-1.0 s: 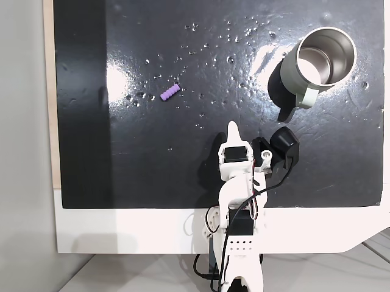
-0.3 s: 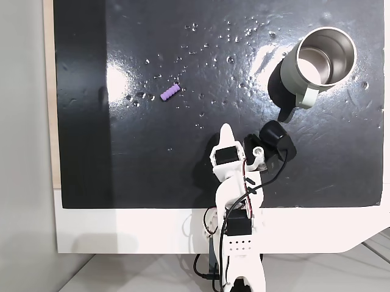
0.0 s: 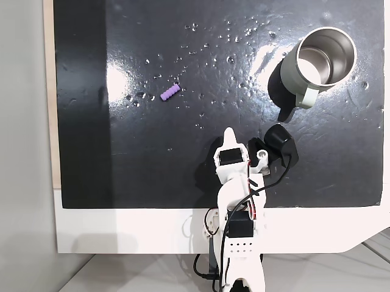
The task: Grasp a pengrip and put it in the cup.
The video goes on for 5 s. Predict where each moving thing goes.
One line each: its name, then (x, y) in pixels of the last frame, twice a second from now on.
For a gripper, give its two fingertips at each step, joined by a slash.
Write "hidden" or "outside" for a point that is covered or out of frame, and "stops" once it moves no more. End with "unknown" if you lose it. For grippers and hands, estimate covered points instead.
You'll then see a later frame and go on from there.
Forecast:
gripper: (234, 129)/(234, 129) (232, 104)/(232, 104) (218, 81)/(218, 81) (198, 79)/(198, 79) (191, 84)/(186, 63) (179, 94)/(172, 74) (169, 102)/(168, 101) (180, 95)/(180, 94) (253, 77)/(253, 76) (329, 55)/(329, 54) (333, 51)/(334, 33)

